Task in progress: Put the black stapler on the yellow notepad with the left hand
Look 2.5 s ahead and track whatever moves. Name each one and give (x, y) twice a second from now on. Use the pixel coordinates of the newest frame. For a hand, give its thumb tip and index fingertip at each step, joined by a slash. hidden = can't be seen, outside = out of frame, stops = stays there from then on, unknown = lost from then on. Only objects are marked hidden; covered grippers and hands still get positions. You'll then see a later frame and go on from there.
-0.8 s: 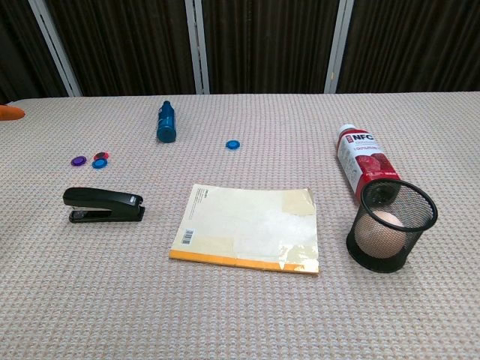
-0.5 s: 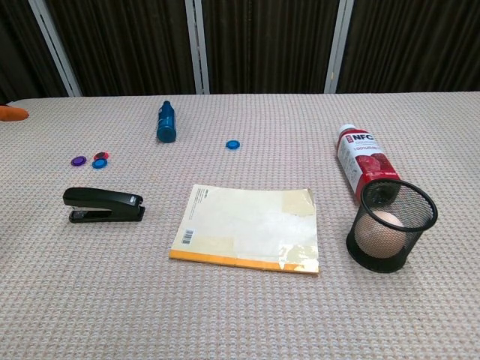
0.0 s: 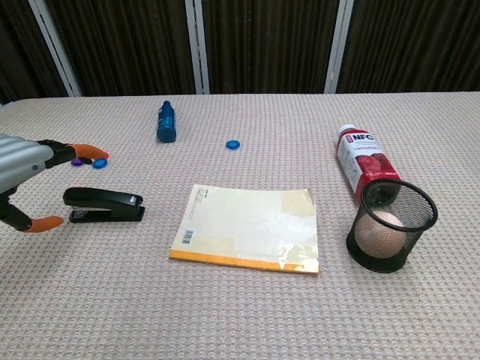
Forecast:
black stapler: (104, 205) (104, 205) (118, 202) (160, 198) (229, 201) (258, 212)
left robot hand with orange fingertips: (62, 220)/(107, 156) (96, 223)/(130, 178) (122, 212)/(142, 182) (171, 202)/(182, 181) (241, 208)/(259, 175) (270, 223)/(301, 173)

